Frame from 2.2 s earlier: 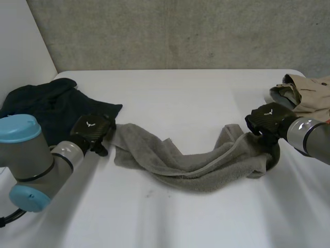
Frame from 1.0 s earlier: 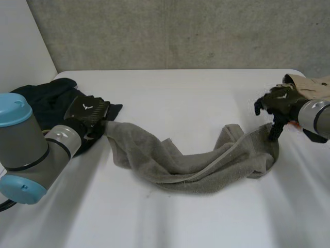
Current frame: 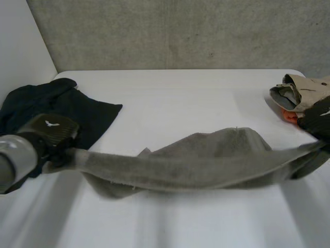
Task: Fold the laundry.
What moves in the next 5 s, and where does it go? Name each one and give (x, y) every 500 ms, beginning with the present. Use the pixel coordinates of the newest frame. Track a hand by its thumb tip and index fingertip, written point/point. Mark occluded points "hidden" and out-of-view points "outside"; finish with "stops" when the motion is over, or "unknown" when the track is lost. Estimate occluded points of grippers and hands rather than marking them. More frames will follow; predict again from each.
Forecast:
grey towel: (188, 163) (187, 166) (186, 170) (186, 173) (187, 163) (189, 154) (191, 147) (192, 151) (193, 155) (193, 158) (193, 158)
left robot hand: (64, 161)/(71, 151) (65, 179)/(73, 168) (65, 198)/(75, 185) (66, 216)/(77, 202) (79, 191)/(90, 166) (92, 167)/(103, 131) (102, 146)/(113, 100) (101, 138)/(110, 88) (101, 130)/(108, 76) (117, 134)/(125, 77) (161, 159)/(175, 111)
right robot hand: (321, 146)/(304, 130) (323, 161)/(306, 145) (325, 175)/(308, 160) (327, 190)/(309, 175) (312, 179)/(295, 154) (297, 168)/(280, 134) (276, 160)/(260, 119) (236, 165)/(221, 128) (195, 169)/(181, 136) (185, 174)/(170, 139) (250, 178)/(234, 140)

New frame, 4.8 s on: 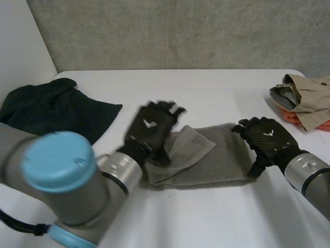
grey towel: (193, 158) (193, 158) (191, 156) (181, 159) (172, 161) (168, 161) (161, 159) (159, 150) (178, 124) (284, 38) (316, 79)
left robot hand: (166, 163)/(184, 110) (154, 154)/(161, 114) (136, 141)/(140, 89) (141, 158)/(145, 110) (146, 176)/(150, 131) (144, 174)/(154, 131) (165, 140)/(192, 90) (166, 145)/(194, 95) (159, 133)/(186, 83) (153, 125)/(178, 73) (157, 129)/(184, 77)
right robot hand: (252, 176)/(233, 130) (249, 182)/(235, 155) (247, 163)/(229, 138) (220, 168)/(205, 137) (192, 174)/(181, 136) (191, 169)/(177, 127) (183, 198)/(162, 152) (174, 173)/(159, 147) (195, 133)/(183, 107) (291, 32)/(281, 13) outside

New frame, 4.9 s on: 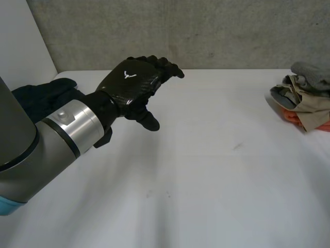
dark navy shorts: (54, 124) (54, 124) (54, 124) (54, 125) (53, 131) (48, 134) (138, 142) (161, 154) (167, 154) (181, 154) (191, 154)
left robot hand: (156, 128)/(183, 76) (162, 133)/(191, 80) (76, 98)/(89, 56) (47, 112)/(57, 88) (59, 152)/(76, 127) (67, 158)/(82, 141) (185, 118)/(197, 98) (157, 122)/(171, 76) (113, 143)/(127, 116) (137, 160)/(151, 140) (147, 153)/(159, 124)
right robot hand: outside outside (315, 65)/(317, 4) (277, 114)/(267, 62) (251, 147)/(234, 101) (249, 151)/(232, 106) (267, 139)/(257, 92) (245, 166)/(233, 115) (222, 183)/(208, 135) (242, 138)/(231, 108) (256, 118)/(243, 85)

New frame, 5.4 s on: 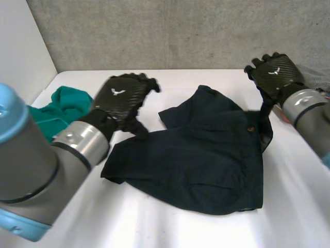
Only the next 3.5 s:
dark navy shorts: (196, 155) (197, 155) (198, 152) (173, 101) (181, 88) (162, 28) (179, 121) (190, 178)
left robot hand: (146, 136)/(158, 90) (109, 186)/(123, 152) (118, 166)/(126, 151) (70, 70)/(84, 52) (98, 40)/(108, 26) (75, 3)/(84, 0) (116, 159)/(125, 142) (106, 240)/(125, 214)
right robot hand: (263, 115)/(246, 69) (273, 200)/(253, 145) (250, 190)/(238, 168) (304, 56)/(287, 37) (268, 42)/(257, 23) (261, 8)/(254, 0) (243, 143)/(231, 127) (286, 220)/(256, 196)

